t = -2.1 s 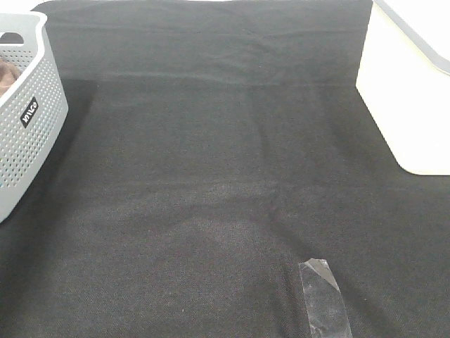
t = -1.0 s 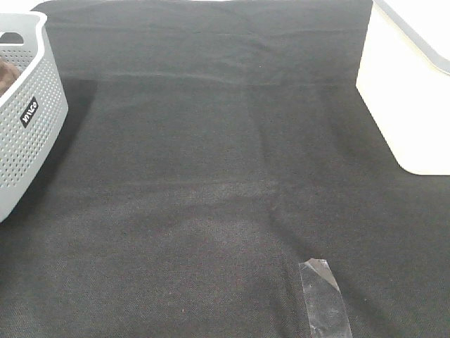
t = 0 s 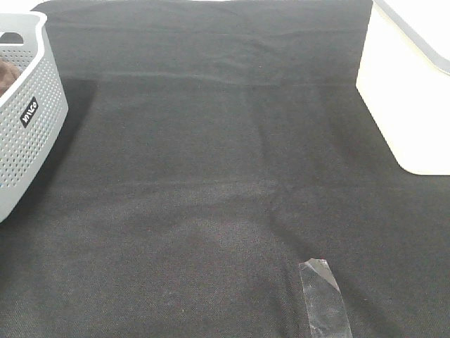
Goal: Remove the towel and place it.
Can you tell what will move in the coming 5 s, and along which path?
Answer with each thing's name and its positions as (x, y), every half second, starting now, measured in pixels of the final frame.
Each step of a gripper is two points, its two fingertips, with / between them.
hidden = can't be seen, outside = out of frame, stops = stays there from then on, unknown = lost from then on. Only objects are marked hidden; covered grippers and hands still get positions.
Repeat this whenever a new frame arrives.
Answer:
brown towel: (7, 76) (7, 76) (7, 76) (9, 64) (11, 52) (29, 53) (74, 66) (104, 62) (111, 63) (117, 64) (120, 67)
right gripper: outside outside outside outside outside outside (374, 109)/(389, 88) (299, 87)/(320, 57) (233, 90)/(260, 59) (167, 94)/(199, 61) (147, 95)/(172, 72)

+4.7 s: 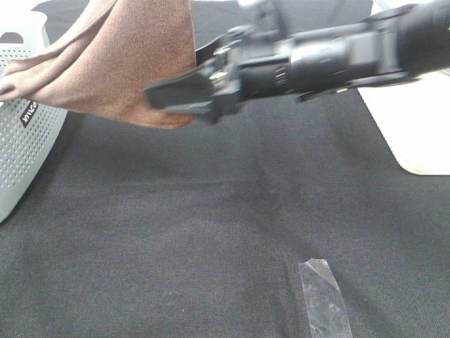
brown towel: (120, 65) (120, 68) (123, 72) (134, 73) (138, 54) (132, 52) (206, 79) (266, 62) (251, 58) (236, 55) (227, 51)
right gripper: (145, 95)/(179, 62) (148, 95)/(168, 77) (153, 104)/(161, 96) (175, 117)/(178, 110) (209, 100)/(211, 93) outside outside outside outside outside outside

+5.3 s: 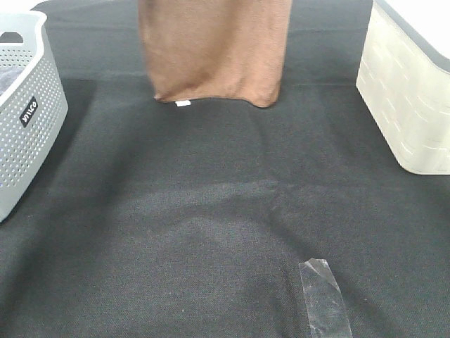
brown towel: (216, 48) (235, 52) (239, 54) (230, 53) (228, 56) (229, 73) (236, 107) (226, 148) (225, 210) (225, 247) (222, 248)
left gripper: outside outside outside outside outside outside (25, 102)/(31, 93) (17, 186)/(24, 177) (6, 290)/(12, 282) outside outside
right gripper: outside outside outside outside outside outside (394, 67)/(401, 77) (429, 120)/(437, 135) outside outside (423, 330)/(430, 335)

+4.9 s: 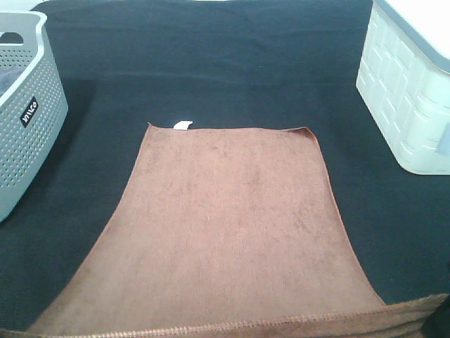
brown towel: (221, 248) (225, 247) (226, 246) (229, 245) stops
left gripper: outside outside outside outside outside outside outside (94, 162)/(149, 182) (83, 146)/(133, 156) (86, 137)/(132, 142) (99, 138)/(143, 142)
right gripper: (423, 330)/(430, 335) outside outside outside outside outside (363, 276)/(438, 271) (375, 184)/(445, 170) (332, 140)/(391, 128) (303, 121)/(354, 117) (296, 128)/(340, 132)

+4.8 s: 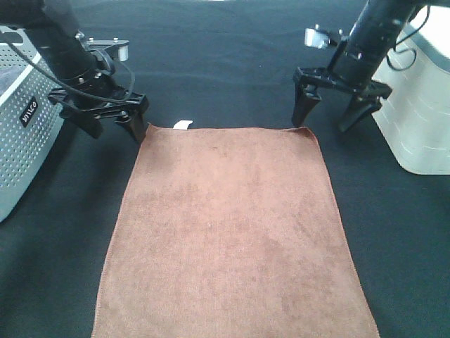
brown towel: (232, 244) (232, 244) (232, 244) (232, 244) (232, 244) (232, 244) (232, 244) (235, 234) (235, 222) (235, 209) (233, 203)
left gripper: (96, 137)/(141, 142) (103, 140)/(146, 142) (110, 142)/(151, 142) (117, 144)/(156, 143) (131, 146)/(169, 144) (158, 146)/(169, 148) (156, 145)/(162, 147) (157, 128)/(163, 129) (156, 98)/(162, 98) (154, 69)/(160, 67) (151, 62)/(157, 61)
right gripper: (297, 127)/(342, 131) (294, 130)/(337, 134) (291, 133)/(332, 138) (289, 136)/(328, 141) (288, 137)/(326, 141) (291, 143)/(306, 139) (301, 144)/(307, 140) (294, 99)/(300, 96) (294, 73)/(300, 70) (294, 49)/(300, 47) (295, 39)/(300, 38)

